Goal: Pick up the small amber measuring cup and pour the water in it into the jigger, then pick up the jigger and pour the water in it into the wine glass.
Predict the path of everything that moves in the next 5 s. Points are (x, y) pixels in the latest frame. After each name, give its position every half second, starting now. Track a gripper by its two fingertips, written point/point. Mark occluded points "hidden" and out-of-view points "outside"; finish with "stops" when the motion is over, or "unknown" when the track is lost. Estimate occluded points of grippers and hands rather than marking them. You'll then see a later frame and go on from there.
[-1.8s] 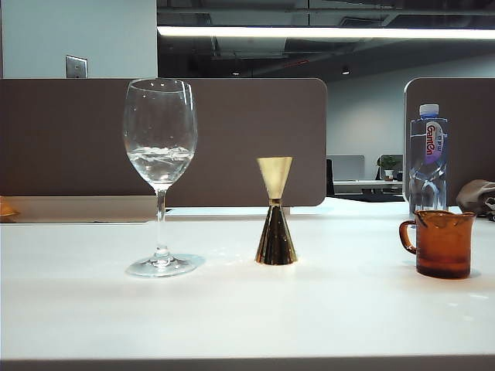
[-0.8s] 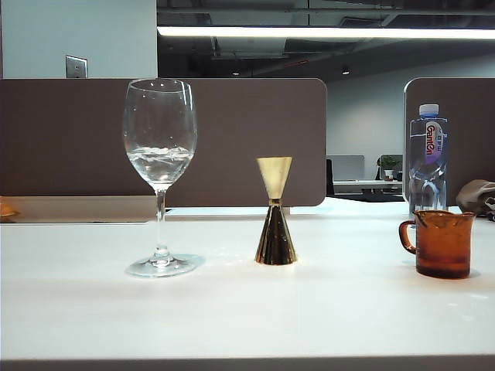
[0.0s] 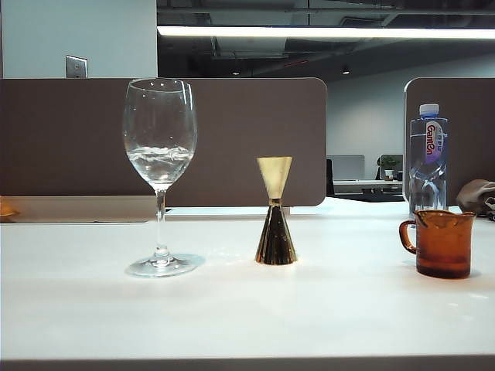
small amber measuring cup: (441, 243) (441, 243) (441, 243) (441, 243) (441, 243) (439, 243) (434, 244) (434, 244) (441, 242) (431, 230) (391, 194)
robot's right gripper: outside (485, 193)/(490, 196) (485, 205)/outside (482, 213)/outside (450, 230)/outside (437, 237)/(492, 242) (396, 256)/(443, 251) (396, 243)/(440, 237) (414, 252)/(453, 247) (416, 246)/(447, 242) (384, 213)/(413, 209)

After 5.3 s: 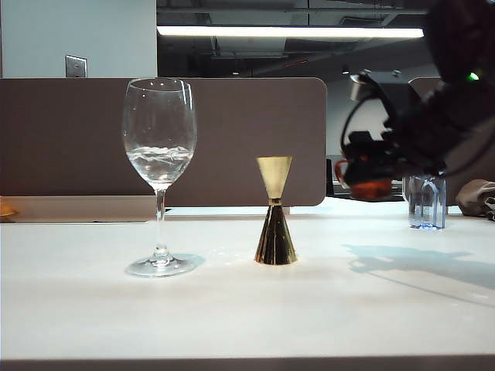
small amber measuring cup: (367, 174) (334, 127) (314, 114) (298, 123) (301, 132) (296, 122) (290, 118) (290, 117) (285, 116) (279, 110) (276, 107)
robot's right gripper: (346, 182)/(373, 179) (312, 121)/(336, 115) (301, 125)/(322, 114) (288, 138)/(304, 123) (292, 154)/(304, 133) (292, 144)/(298, 120) (283, 142)/(287, 117) (285, 142)/(289, 116) (282, 142)/(284, 116) (276, 141)/(275, 114) (273, 134)/(269, 106)

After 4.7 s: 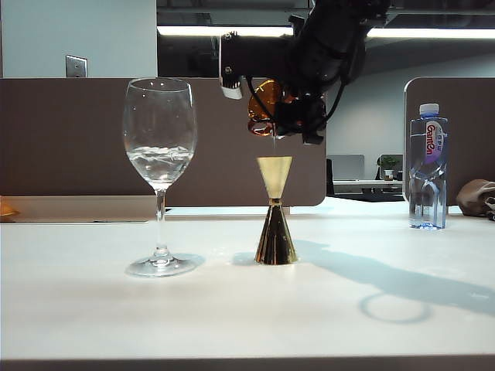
small amber measuring cup: (278, 107) (276, 107) (274, 105) (276, 104) (327, 124) (371, 164) (398, 203) (418, 225) (427, 234) stops
robot's right gripper: (274, 135)/(272, 107) (273, 134)/(268, 106) (271, 131)/(264, 102) (271, 131)/(264, 102) (311, 136)/(327, 115) (361, 166)/(388, 159) (373, 224)/(402, 221) (393, 232)/(426, 234) (410, 236)/(446, 241) (400, 240)/(451, 246) (388, 239)/(452, 244)

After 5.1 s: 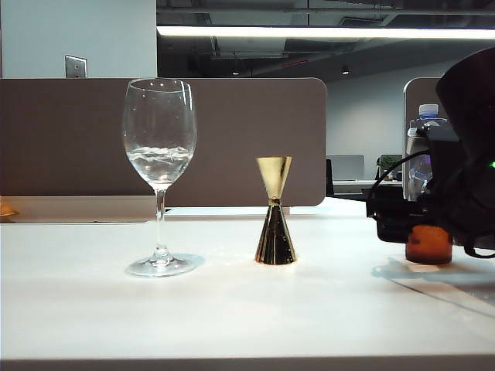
gold jigger: (275, 211) (275, 211) (275, 211) (275, 211) (275, 211) (275, 211) (274, 211) (272, 211) (272, 191) (272, 124) (245, 84)
robot's right gripper: (388, 238)/(453, 243) (399, 241)/(467, 243) (425, 204)/outside (358, 166)/(395, 179) (309, 206)/(343, 209) (262, 206)/(293, 208) (247, 215)/(274, 215) (251, 213)/(267, 213) (257, 205)/(263, 205) (256, 121)/(262, 121) (223, 76)/(229, 75)

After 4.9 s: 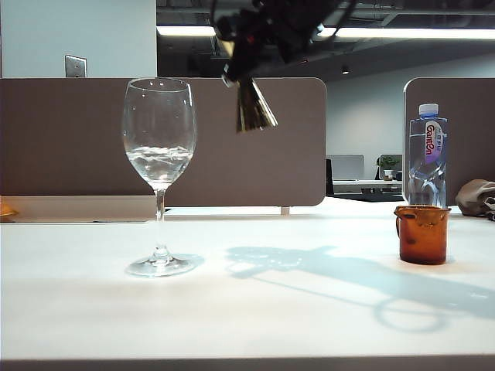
gold jigger: (247, 83) (227, 92) (226, 96) (225, 68) (224, 60) (222, 30) (260, 57) (297, 126) (308, 186) (310, 207) (314, 214)
robot's right gripper: (226, 80)/(232, 79) (204, 91)/(209, 87) (213, 107)/(216, 102) (214, 79)/(215, 73) (214, 73)/(213, 66) (207, 48)/(205, 41) (258, 60)/(261, 54) (300, 139)/(308, 138) (295, 180)/(302, 181) (293, 203)/(301, 203) (295, 222)/(322, 221)

